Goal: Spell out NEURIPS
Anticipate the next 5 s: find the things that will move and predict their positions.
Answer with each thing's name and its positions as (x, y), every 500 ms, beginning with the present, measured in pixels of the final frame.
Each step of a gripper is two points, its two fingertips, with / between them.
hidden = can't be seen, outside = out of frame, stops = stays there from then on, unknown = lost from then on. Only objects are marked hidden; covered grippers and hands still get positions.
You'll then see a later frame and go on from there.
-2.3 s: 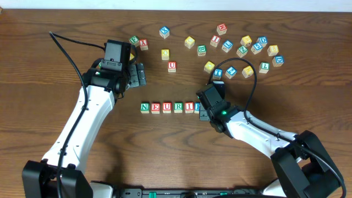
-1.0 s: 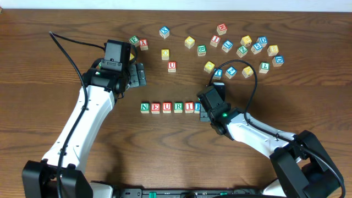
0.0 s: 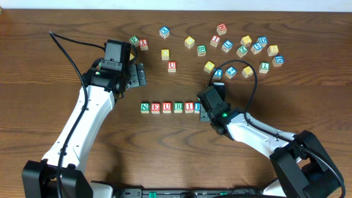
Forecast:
robot's right gripper: (207, 107)/(215, 107) (207, 107)/(215, 107) (206, 106)/(215, 106) (208, 95)/(214, 95) (224, 101)/(224, 101) (224, 112)/(224, 112) (218, 115)/(218, 115) (214, 118)/(214, 118) (213, 114)/(213, 114) (217, 120)/(217, 120) (221, 112)/(221, 112)

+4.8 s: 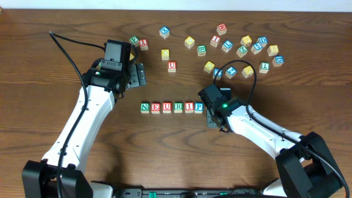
robot's right gripper: (222, 118)/(222, 118) (219, 105)/(219, 105) (220, 107)/(220, 107) (220, 105)/(220, 105) (218, 107)/(218, 107) (217, 107)/(217, 107) (216, 106)/(216, 106) (215, 106)/(215, 106) (213, 107)/(213, 107) (210, 107)/(210, 107) (209, 107)/(209, 107)

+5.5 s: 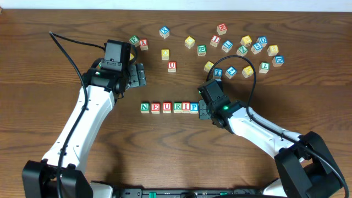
robot's left gripper: (110, 76)/(138, 73) (110, 76)/(138, 73) (110, 76)/(138, 73) (110, 76)/(138, 72) (116, 76)/(131, 74) (117, 93)/(125, 92) (125, 108)/(129, 108) (129, 110)/(133, 110) (130, 105)/(134, 105) (131, 107)/(135, 106) (134, 106)/(138, 105)
robot's right gripper: (208, 106)/(208, 106) (208, 106)/(208, 106) (218, 108)/(218, 108) (233, 104)/(233, 104) (237, 103)/(237, 103) stops

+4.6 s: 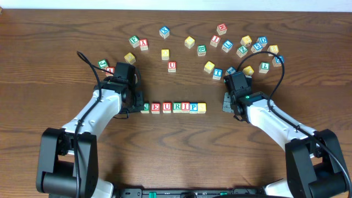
green N block: (145, 108) (145, 108) (145, 108) (149, 108) (155, 109) stops
red E block: (156, 108) (156, 108) (156, 108) (157, 108) (163, 109) stops
robot's left gripper: (133, 106)/(137, 106) (134, 106)/(138, 105) (134, 110)/(139, 110) (138, 110)/(142, 109) (147, 110)/(151, 110) (141, 108)/(145, 109) (135, 108)/(139, 108) (134, 108)/(138, 107) (132, 103)/(137, 103) (129, 104)/(139, 102) (124, 104)/(144, 101)
robot's right gripper: (236, 102)/(236, 102) (236, 102)/(236, 102) (236, 102)/(236, 102) (236, 102)/(236, 102) (236, 103)/(236, 103) (236, 103)/(236, 103) (233, 102)/(233, 102) (231, 103)/(231, 103) (227, 110)/(227, 110) (215, 116)/(215, 116) (211, 118)/(211, 118)

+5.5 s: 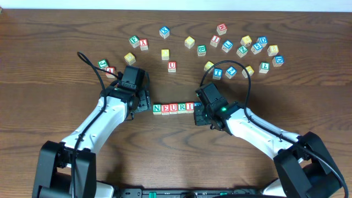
robot's right gripper: (201, 115)/(201, 115) (201, 115)/(201, 115) (211, 127)/(211, 127) (216, 112)/(216, 112) (221, 107)/(221, 107) (217, 105)/(217, 105) (214, 106)/(214, 106) (212, 106)/(212, 106) (212, 106)/(212, 106) (224, 103)/(224, 103) (229, 91)/(240, 92)

